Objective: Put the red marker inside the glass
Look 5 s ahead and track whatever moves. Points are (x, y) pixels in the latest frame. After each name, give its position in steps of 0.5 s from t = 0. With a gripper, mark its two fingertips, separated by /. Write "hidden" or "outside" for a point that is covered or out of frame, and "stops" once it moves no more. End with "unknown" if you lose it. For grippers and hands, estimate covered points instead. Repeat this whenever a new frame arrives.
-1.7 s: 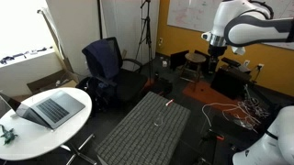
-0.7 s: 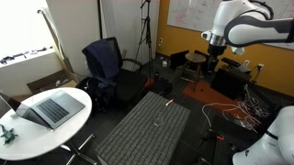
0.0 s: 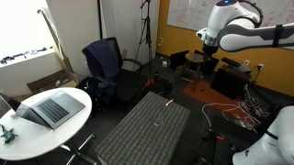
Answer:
gripper: (204, 59)/(204, 69) (199, 57)/(203, 66) (192, 57)/(199, 65) (186, 63)/(192, 70) (183, 69)/(189, 76) (183, 71)/(189, 78) (181, 74)/(188, 81) (180, 78)/(186, 84) (178, 82)/(184, 88) (175, 86)/(181, 92) (172, 90)/(178, 96)

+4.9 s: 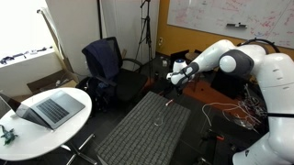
red marker: (170, 102) (170, 102) (170, 102) (170, 102) (170, 102) (170, 102) (170, 102) (170, 102) (169, 102) (168, 101) (167, 97)
gripper: (173, 90)/(178, 96) (172, 91)/(177, 97) (172, 92)/(177, 98) (170, 94)/(176, 99) (169, 96)/(174, 101) (169, 98)/(174, 103) (168, 99)/(174, 103) (168, 100)/(173, 104) (169, 101)/(171, 103) (169, 101)/(170, 102) (168, 96)/(169, 97)

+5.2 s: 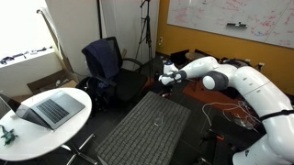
red marker: (167, 94) (167, 92) (169, 91) (171, 90) (172, 90) (170, 92) (168, 95) (166, 98) (165, 101) (164, 104) (163, 107)
gripper: (168, 94)/(169, 95) (168, 91)/(169, 92) (169, 89)/(170, 90) (172, 88)/(173, 89) (172, 89)/(174, 90) (171, 91)/(173, 92) (170, 94)/(171, 95) (167, 97)/(169, 97) (165, 100)/(167, 100) (164, 103)/(165, 103) (164, 105)/(165, 106)

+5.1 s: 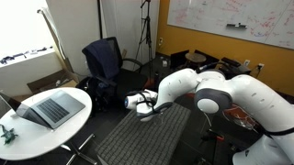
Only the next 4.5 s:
red marker: (162, 108) hidden hidden hidden hidden hidden (158, 117) stops
gripper: (163, 106)/(165, 107) (163, 107)/(165, 107) (163, 105)/(165, 106) (163, 106)/(164, 106) (162, 107)/(164, 107) (161, 107)/(163, 108) (159, 107)/(164, 109) (157, 106)/(164, 108) (156, 98)/(163, 102) (157, 92)/(164, 96)

